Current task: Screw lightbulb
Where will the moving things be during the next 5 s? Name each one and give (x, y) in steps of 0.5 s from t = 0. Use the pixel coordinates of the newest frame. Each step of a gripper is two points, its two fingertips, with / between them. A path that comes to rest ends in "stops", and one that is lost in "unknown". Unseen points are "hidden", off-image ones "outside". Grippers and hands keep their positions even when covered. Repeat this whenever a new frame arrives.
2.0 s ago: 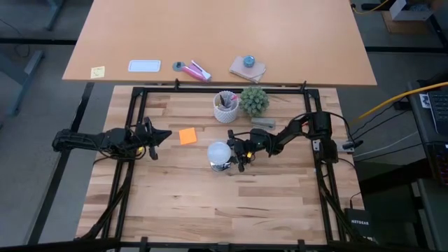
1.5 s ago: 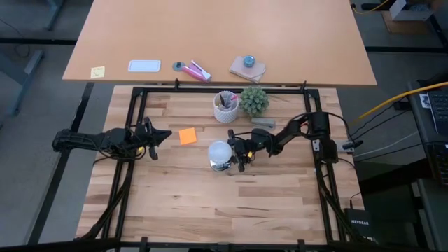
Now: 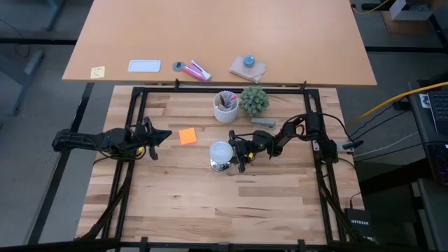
robot's left gripper: (171, 132)/(171, 132) (171, 132)/(171, 132) (170, 129)/(170, 129) (171, 131)/(171, 131) (179, 137)/(179, 137) (195, 146)/(195, 146) (211, 157)/(211, 157) (211, 161)/(211, 161) (211, 156)/(211, 156) (211, 155)/(211, 155) (217, 150)/(217, 150)

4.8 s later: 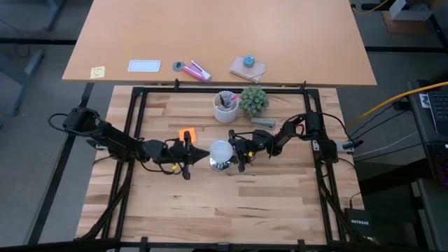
robot's left gripper: (210, 153)/(210, 153) (221, 150)/(221, 150) stops
robot's right gripper: (218, 160)/(216, 152) (218, 160)/(216, 152) (218, 159)/(216, 152) (217, 159)/(215, 148) (218, 159)/(216, 149) (225, 159)/(223, 148) (233, 154)/(232, 144) (231, 140)/(231, 140) (228, 132)/(228, 132) (226, 137)/(226, 137) (226, 141)/(226, 140)

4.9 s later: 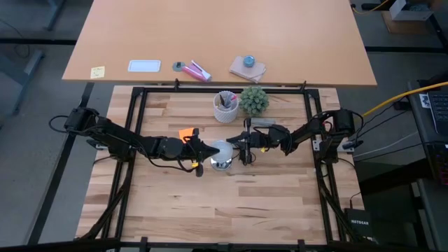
robot's left gripper: (220, 150)/(220, 150) (219, 149)/(219, 149) (219, 146)/(219, 146) (219, 142)/(219, 142) (220, 144)/(220, 144) (214, 167)/(214, 167) (213, 161)/(213, 161) (211, 159)/(211, 159) (209, 153)/(209, 153) (207, 159)/(207, 159) (209, 159)/(209, 159)
robot's right gripper: (226, 141)/(226, 140) (226, 143)/(226, 142) (227, 146)/(227, 146) (227, 148)/(227, 148) (227, 148)/(227, 148) (227, 148)/(227, 147) (227, 148)/(227, 148) (228, 152)/(228, 151) (229, 155)/(228, 155) (230, 153)/(229, 152) (228, 139)/(228, 138)

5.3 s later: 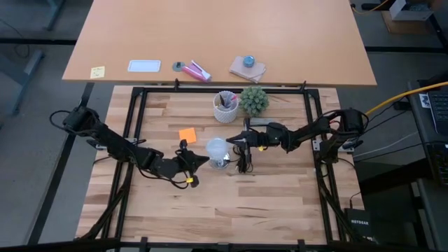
robot's left gripper: (210, 157)/(210, 157) (210, 156)/(210, 156) (209, 155)/(209, 155) (208, 150)/(208, 150) (208, 148)/(208, 148) (204, 147)/(204, 147) (207, 156)/(207, 156) (211, 159)/(211, 159) (211, 163)/(211, 163) (212, 159)/(212, 159) (213, 155)/(213, 155)
robot's right gripper: (226, 141)/(226, 141) (226, 145)/(226, 145) (228, 150)/(228, 149) (230, 157)/(230, 156) (230, 156)/(230, 156) (235, 151)/(235, 151) (234, 140)/(234, 139) (234, 135)/(234, 135) (234, 134)/(234, 134) (231, 137)/(231, 136) (229, 141)/(229, 141)

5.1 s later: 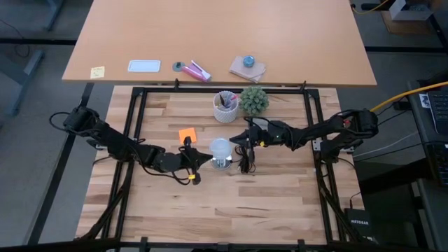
robot's left gripper: (213, 155)/(213, 155) (212, 153)/(212, 153) (211, 148)/(211, 148) (209, 144)/(209, 144) (209, 155)/(209, 155) (213, 158)/(213, 158) (212, 155)/(212, 155) (210, 150)/(210, 150) (207, 144)/(207, 144) (211, 162)/(211, 162) (212, 155)/(212, 155)
robot's right gripper: (229, 142)/(229, 142) (230, 148)/(230, 147) (232, 156)/(232, 156) (232, 153)/(232, 153) (231, 135)/(231, 134) (232, 141)/(232, 141) (232, 146)/(232, 145) (233, 151)/(233, 151) (233, 151)/(233, 150) (232, 137)/(232, 136) (231, 143)/(231, 142)

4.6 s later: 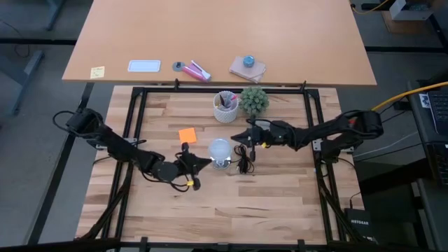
robot's left gripper: (212, 161)/(212, 161) (213, 154)/(213, 154) (211, 148)/(211, 148) (209, 141)/(209, 141) (210, 156)/(210, 156) (212, 151)/(212, 151) (212, 144)/(212, 144) (211, 138)/(211, 138) (207, 134)/(207, 134) (214, 154)/(214, 154) (214, 147)/(214, 147)
robot's right gripper: (231, 138)/(231, 138) (231, 144)/(231, 144) (232, 149)/(232, 149) (231, 145)/(231, 144) (232, 133)/(232, 133) (232, 140)/(232, 139) (232, 143)/(232, 143) (232, 148)/(232, 148) (233, 137)/(233, 137) (231, 138)/(231, 138) (231, 144)/(231, 143)

